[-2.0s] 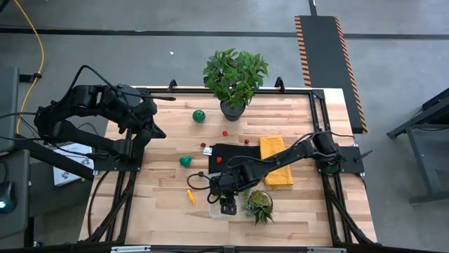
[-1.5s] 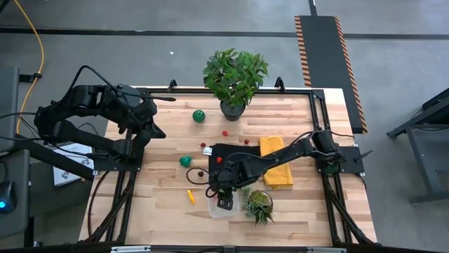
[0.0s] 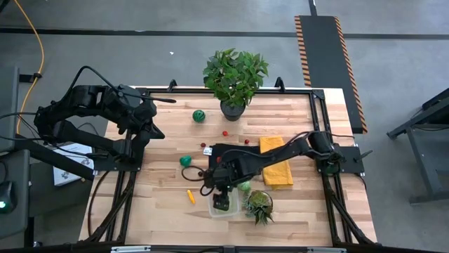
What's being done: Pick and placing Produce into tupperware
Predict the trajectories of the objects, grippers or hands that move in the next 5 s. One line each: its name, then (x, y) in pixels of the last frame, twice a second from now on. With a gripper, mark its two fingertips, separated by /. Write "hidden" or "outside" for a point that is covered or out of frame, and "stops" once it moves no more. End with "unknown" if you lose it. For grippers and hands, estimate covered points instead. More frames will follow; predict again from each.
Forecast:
robot's right gripper: (215, 200)/(217, 188) (217, 181)/(217, 169) (238, 149)/(238, 146) (256, 146)/(256, 143) (263, 169)/(262, 164) (254, 173)/(250, 162) (252, 185)/(246, 174) (248, 190)/(242, 179) stops

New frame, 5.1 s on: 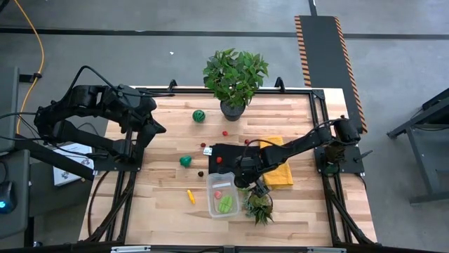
light green toy cabbage: (243, 185) (243, 185) (243, 185) hidden hidden hidden (242, 169) (235, 167) (226, 176) (221, 190) hidden
robot's right gripper: (249, 191)/(240, 177) (248, 192)/(239, 179) (247, 191)/(239, 178) (246, 190)/(240, 179) (246, 189)/(241, 179) (249, 183)/(244, 173) (246, 176)/(242, 165) (236, 173)/(233, 161) (227, 184)/(225, 172) (222, 196)/(219, 184) (221, 198)/(220, 186)

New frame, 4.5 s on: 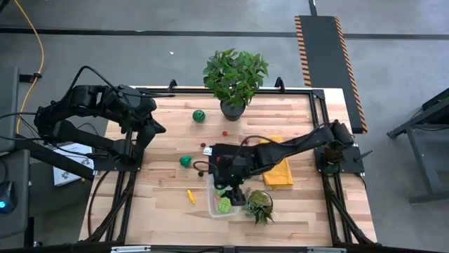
robot's left gripper: (165, 131)/(165, 131) (165, 131)/(165, 131) (165, 131)/(165, 131) (165, 131)/(165, 131) (165, 131)/(165, 131) (165, 133)/(165, 134) (163, 133)/(163, 133) (160, 132)/(160, 132) (160, 129)/(160, 131) (166, 141)/(167, 146) (171, 149)/(176, 156)
robot's right gripper: (222, 196)/(219, 184) (221, 198)/(220, 186) (220, 195)/(220, 183) (221, 192)/(221, 180) (221, 193)/(222, 180) (213, 185)/(214, 172) (221, 166)/(221, 158) (240, 140)/(240, 135) (260, 139)/(261, 136) (265, 139)/(266, 136) (264, 136)/(266, 133)

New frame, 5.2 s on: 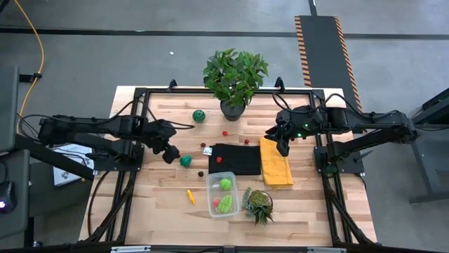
robot's left gripper: (173, 150)/(180, 157) (175, 151)/(182, 158) (175, 149)/(182, 156) (176, 148)/(182, 157) (177, 150)/(182, 160) (178, 153)/(184, 162) (181, 154)/(187, 163) (179, 152)/(185, 161) stops

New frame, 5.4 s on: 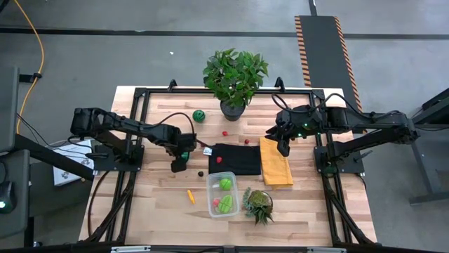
dark green toy pepper: (184, 157) (184, 156) (184, 156) (185, 154) (187, 152) (191, 149) (197, 148) (207, 155) (215, 167) (222, 176) (222, 181)
robot's left gripper: (181, 151)/(182, 162) (182, 150)/(183, 161) (182, 151)/(183, 160) (180, 152)/(182, 160) (183, 150)/(185, 159) (185, 148)/(187, 156) (196, 146)/(198, 155) (207, 153)/(207, 163) (213, 165)/(213, 175) (220, 173)/(219, 184) (219, 182)/(218, 192)

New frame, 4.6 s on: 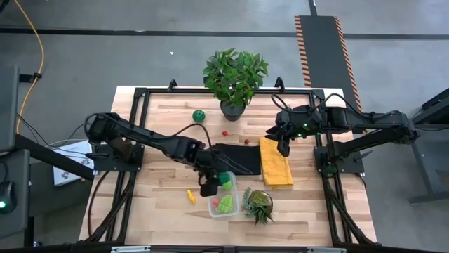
dark green toy pepper: (223, 178) (222, 182) (221, 186) (221, 189) stops
robot's left gripper: (222, 175)/(221, 185) (219, 184)/(217, 194) (219, 185)/(218, 195) (220, 186)/(219, 196) (220, 186)/(219, 197) (218, 183)/(217, 198) (215, 173)/(215, 181) (209, 158)/(209, 162) (188, 125)/(189, 128) (168, 112)/(173, 117) (171, 112)/(181, 118)

